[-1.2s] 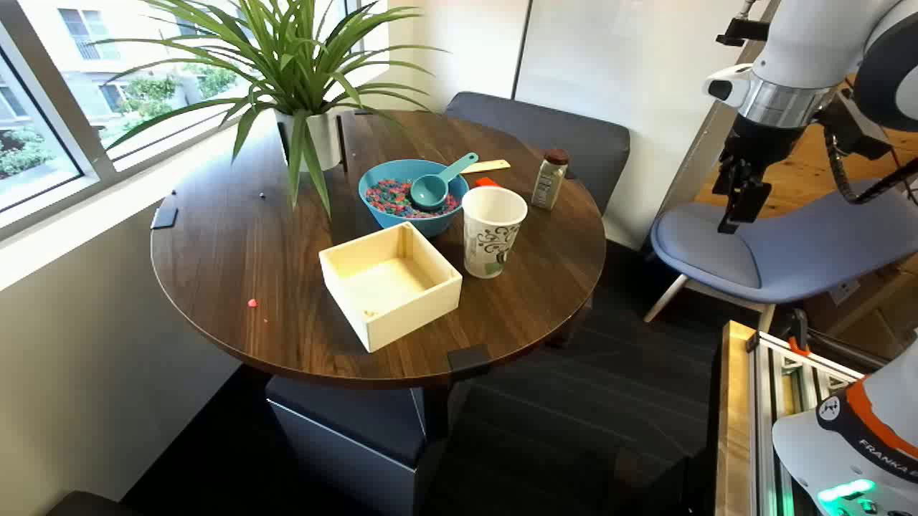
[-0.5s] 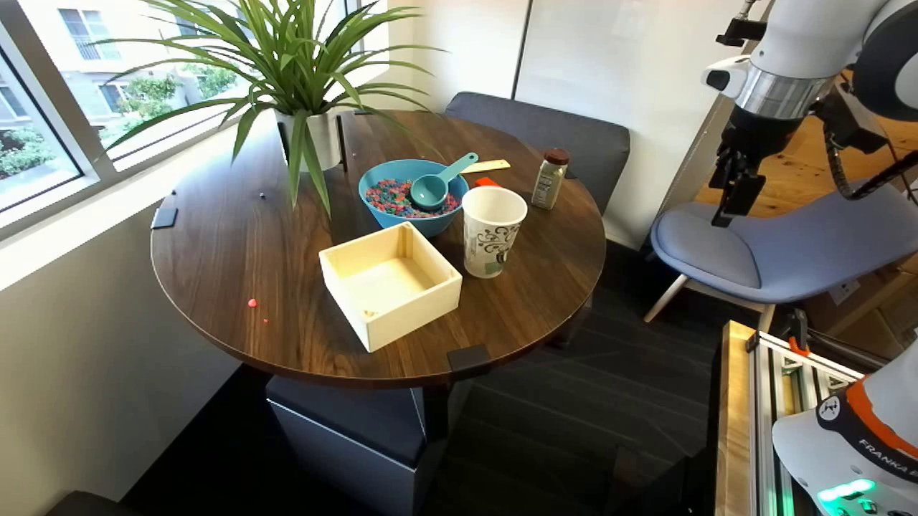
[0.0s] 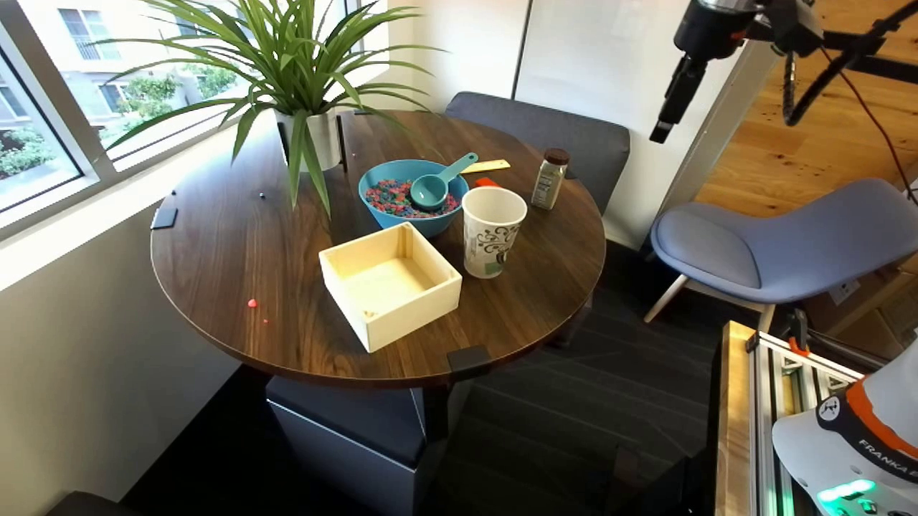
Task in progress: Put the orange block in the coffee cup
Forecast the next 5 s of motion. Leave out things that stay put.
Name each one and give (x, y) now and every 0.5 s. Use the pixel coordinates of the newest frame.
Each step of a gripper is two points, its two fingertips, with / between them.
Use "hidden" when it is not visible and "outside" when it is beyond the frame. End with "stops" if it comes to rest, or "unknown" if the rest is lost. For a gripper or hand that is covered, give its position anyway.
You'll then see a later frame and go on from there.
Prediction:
orange block: (489, 191) (489, 191) (489, 191) (489, 191) (489, 191) (489, 191) (489, 191) (491, 191) (503, 189) (542, 158) (531, 137)
gripper: (666, 111)/(657, 139) (572, 92)/(568, 123) (541, 118)/(538, 144) (537, 144)/(516, 166) (514, 162)/(490, 181) (511, 179)/(487, 199) (511, 190)/(485, 206) (503, 201)/(488, 209) (512, 195)/(500, 202) (579, 169)/(569, 177) (548, 130)/(542, 141)

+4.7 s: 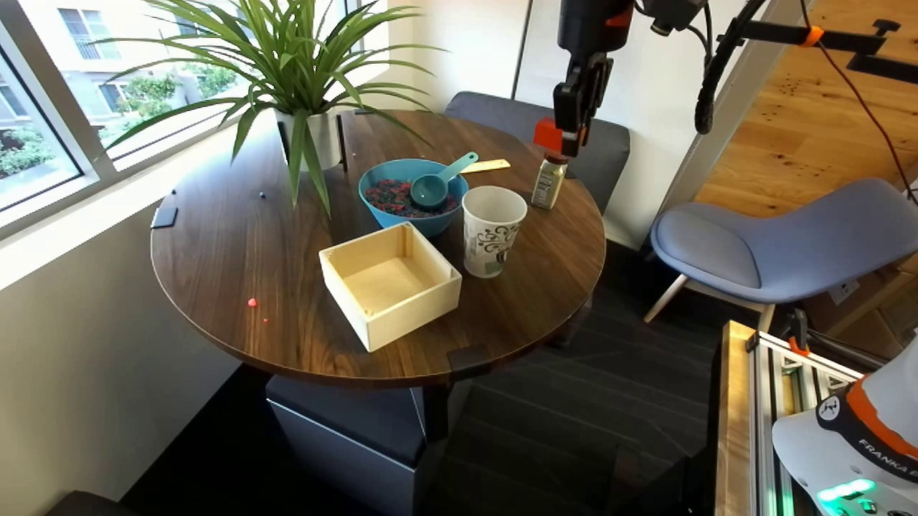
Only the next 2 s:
orange block: (555, 138) (509, 136) (498, 169) (498, 189) (491, 202)
gripper: (578, 143)/(570, 153) (528, 143)/(525, 154) (515, 178)/(522, 189) (514, 190)/(521, 200) (506, 180)/(515, 195)

